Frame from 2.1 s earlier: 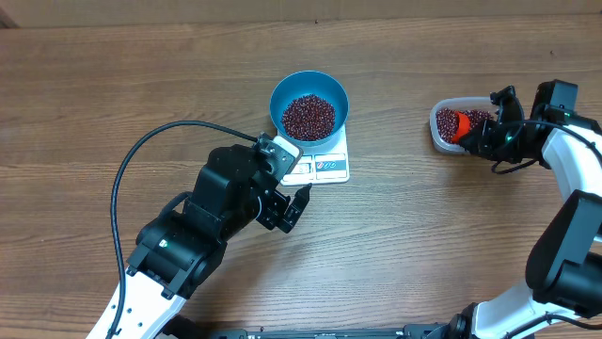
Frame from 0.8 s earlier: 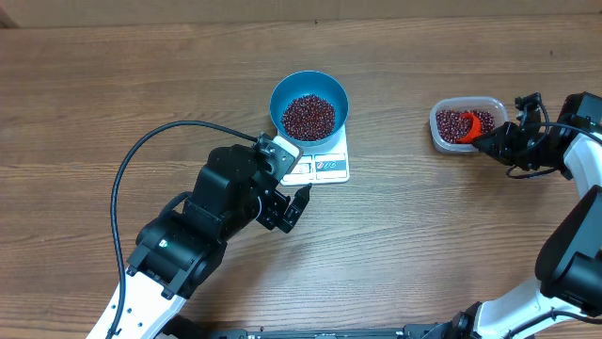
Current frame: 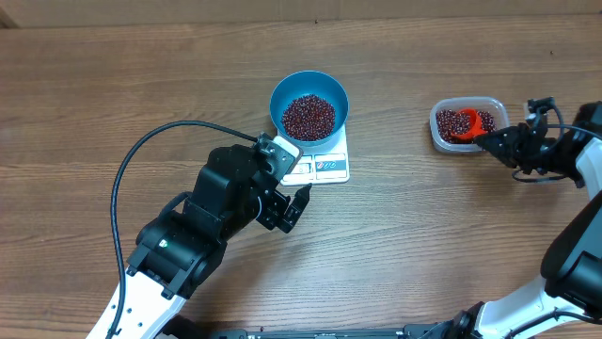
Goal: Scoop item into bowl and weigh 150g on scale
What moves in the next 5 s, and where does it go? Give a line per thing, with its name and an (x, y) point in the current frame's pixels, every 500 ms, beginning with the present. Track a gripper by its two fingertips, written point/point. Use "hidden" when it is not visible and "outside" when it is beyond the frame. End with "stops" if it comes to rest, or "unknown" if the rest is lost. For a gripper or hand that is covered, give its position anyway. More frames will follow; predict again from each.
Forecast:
red measuring scoop: (471, 125) (470, 118) (445, 114) (410, 112) (375, 104) (351, 104) (327, 103) (318, 99) (317, 92) (333, 93) (395, 94)
robot's right gripper: (479, 140)/(479, 140) (482, 136)/(482, 136) (476, 133)/(476, 133) (427, 128)/(427, 128) (395, 119)/(395, 119) (358, 113)/(358, 113) (344, 116)/(344, 116) (343, 117)/(343, 117) (343, 105)/(343, 105) (341, 108)/(341, 108) (378, 95)/(378, 95)

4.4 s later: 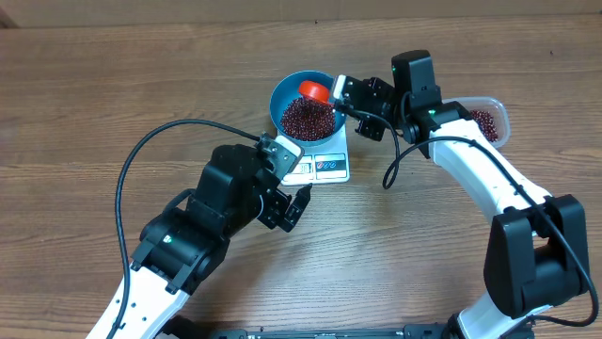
red measuring scoop: (316, 93) (378, 94) (440, 95) (488, 97) (477, 108) (478, 112) (479, 116) (476, 117) (470, 117) (463, 116) (452, 125)
robot's right gripper: (342, 107)/(342, 107) (361, 92)/(361, 92) (435, 98)/(435, 98) (494, 120)/(494, 120) (477, 133)/(477, 133) (494, 137)/(494, 137) (498, 135)/(498, 135) (489, 146)/(489, 146) (477, 145)/(477, 145) (462, 144)/(462, 144) (451, 150)/(451, 150)

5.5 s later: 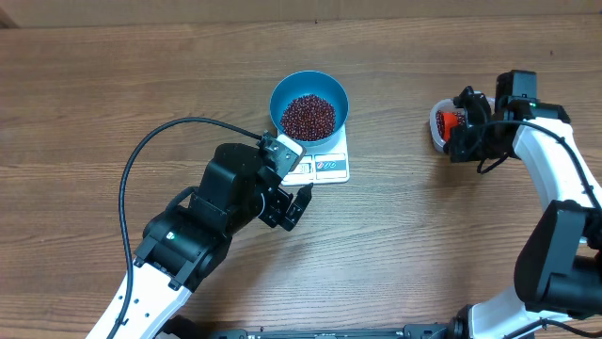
red measuring scoop: (450, 125) (459, 126) (451, 121) (444, 115) (419, 108) (368, 97) (347, 103) (333, 112) (319, 121) (314, 117) (318, 107)
robot's right gripper: (447, 149)/(447, 149) (463, 146)/(463, 146) (473, 143)/(473, 143) (472, 135)/(472, 135) (423, 133)/(423, 133) (380, 121)/(380, 121) (349, 126)/(349, 126) (330, 130)/(331, 130) (332, 127)/(332, 127) (331, 122)/(331, 122) (334, 114)/(334, 114)

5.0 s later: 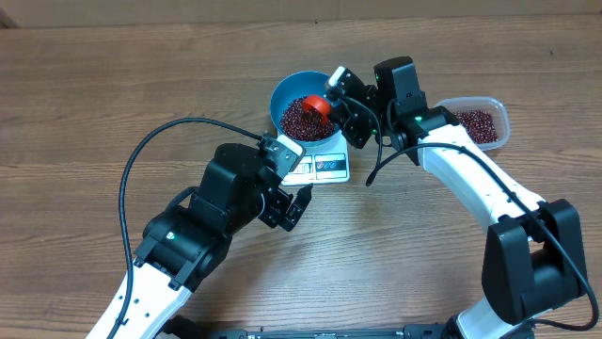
red measuring scoop: (318, 107) (318, 103) (327, 84) (415, 83) (450, 98) (485, 113) (473, 125) (467, 128) (458, 129) stops
robot's right gripper: (334, 114)/(334, 114) (336, 111)/(336, 111) (350, 97)/(350, 97) (425, 94)/(425, 94) (486, 117)/(486, 117) (488, 123)/(488, 123) (477, 133)/(477, 133) (473, 138)/(473, 138) (460, 139)/(460, 139) stops

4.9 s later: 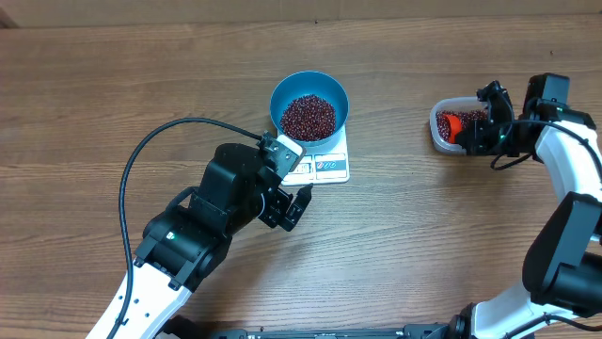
red measuring scoop: (454, 128) (456, 128) (461, 127) (475, 118) (471, 100) (411, 100) (366, 99) (346, 95) (331, 91) (333, 86) (335, 82)
robot's right gripper: (458, 139)/(458, 139) (464, 137)/(464, 137) (473, 135)/(473, 135) (490, 129)/(490, 129) (489, 115)/(489, 115) (438, 113)/(438, 113) (378, 107)/(378, 107) (355, 102)/(355, 102) (355, 101)/(355, 101) (360, 96)/(360, 96) (360, 94)/(360, 94)

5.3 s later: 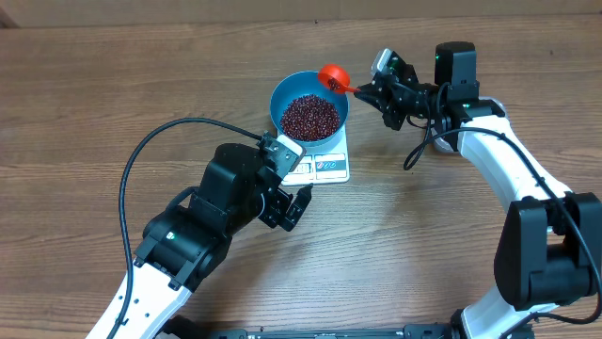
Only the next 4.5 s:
red measuring scoop: (337, 80) (334, 81) (332, 82) (332, 80) (333, 77) (363, 84) (413, 97) (462, 111) (472, 122) (464, 124)
robot's right gripper: (360, 92)/(360, 92) (357, 93)/(357, 93) (357, 93)/(357, 93) (357, 93)/(357, 93) (357, 92)/(357, 92) (414, 71)/(414, 71) (473, 109)/(473, 109) (490, 126)/(490, 126) (478, 134)/(478, 134) (470, 131)/(470, 131)

